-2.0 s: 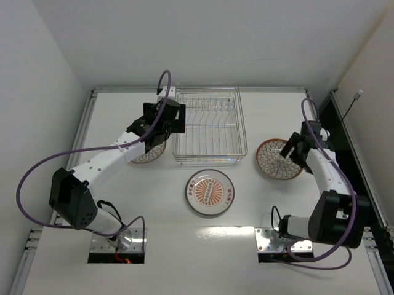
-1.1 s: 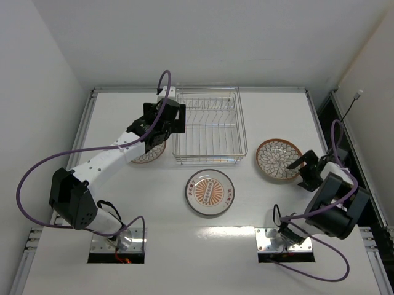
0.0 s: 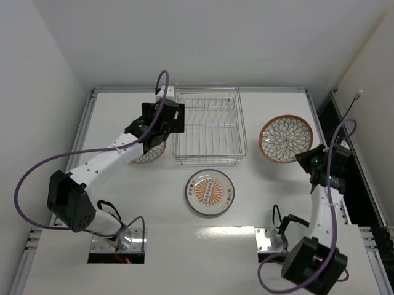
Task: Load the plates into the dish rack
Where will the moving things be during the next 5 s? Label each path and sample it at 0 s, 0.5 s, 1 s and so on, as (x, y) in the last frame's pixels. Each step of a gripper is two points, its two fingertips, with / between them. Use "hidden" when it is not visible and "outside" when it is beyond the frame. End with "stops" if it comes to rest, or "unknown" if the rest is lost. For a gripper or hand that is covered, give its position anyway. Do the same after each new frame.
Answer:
brown-rimmed floral plate: (286, 139) (272, 124) (258, 109) (244, 95) (237, 96) (230, 100) stops
orange sunburst plate: (210, 192) (210, 192) (210, 192) (210, 192) (210, 192) (210, 192) (210, 192) (210, 192) (207, 192) (200, 190) (206, 187)
robot's left gripper: (156, 121)/(178, 122) (153, 119)/(176, 119) (153, 119)/(176, 119) (153, 119)/(176, 119) (154, 119)/(176, 119) (153, 119)/(175, 119) (153, 118)/(176, 119) (146, 116)/(169, 114) (132, 116)/(157, 111) stops
robot's right gripper: (297, 154)/(297, 155) (266, 131)/(266, 131) (257, 97)/(258, 97) (249, 92)/(249, 92) (242, 91)/(242, 91) (222, 101)/(230, 100) (225, 99)/(240, 99) (232, 150)/(250, 151) (227, 189)/(240, 194) (218, 193)/(220, 194) (224, 192)/(224, 192)

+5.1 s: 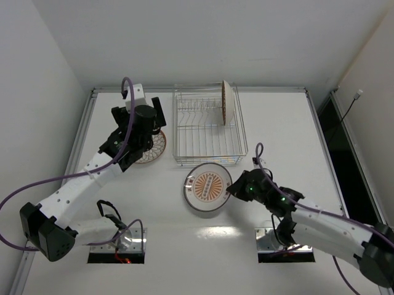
orange sunburst plate: (208, 187) (227, 146) (221, 103) (219, 90) (215, 101) (218, 104) stops
robot's left gripper: (131, 117)/(155, 111) (129, 117)/(154, 110) (129, 116)/(153, 110) (127, 116)/(152, 109) (122, 118)/(147, 109) (121, 118)/(146, 109) (119, 117)/(144, 108) (131, 117)/(155, 114) (143, 132)/(163, 132) (148, 138)/(166, 139) (149, 136)/(167, 139)
robot's right gripper: (227, 189)/(227, 189) (248, 150)/(248, 150) (230, 106)/(230, 106) (223, 89)/(223, 89) (219, 99)/(219, 99) (214, 107)/(220, 106) (209, 102)/(224, 100) (209, 147)/(224, 142) (235, 154)/(251, 150) (239, 160)/(256, 155) (239, 160)/(257, 155)

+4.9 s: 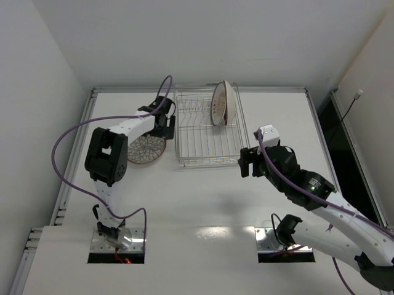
brown-rimmed floral plate: (144, 146) (143, 146) (139, 146) (131, 138) (140, 114) (159, 98) (199, 98) (214, 99) (217, 100) (215, 102) (213, 104)
robot's left gripper: (149, 137)/(167, 139) (148, 143)/(166, 146) (150, 144)/(160, 146) (148, 145)/(148, 145) (149, 111)/(150, 111) (167, 82)/(168, 82) (210, 90)/(210, 90) (220, 90)/(220, 90) (222, 89)/(222, 89) (217, 92)/(217, 92) (216, 92)/(232, 87)
robot's right gripper: (239, 160)/(257, 155) (239, 161)/(256, 156) (239, 161)/(256, 155) (240, 160)/(258, 155) (250, 160)/(268, 156) (257, 162)/(276, 160) (259, 161)/(280, 160) (259, 161)/(280, 160) (258, 162)/(279, 160) (257, 162)/(278, 160) (255, 163)/(276, 161)

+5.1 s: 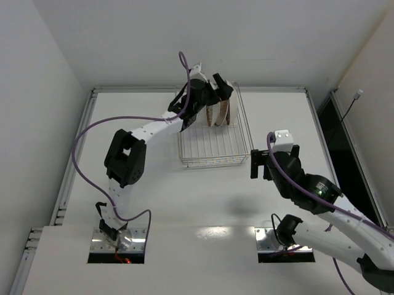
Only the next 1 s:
robot's left gripper: (216, 93)/(233, 88) (221, 62)/(240, 62) (208, 84)/(230, 91)
robot's right gripper: (253, 162)/(277, 159) (249, 155)/(275, 153) (265, 151)/(293, 151)

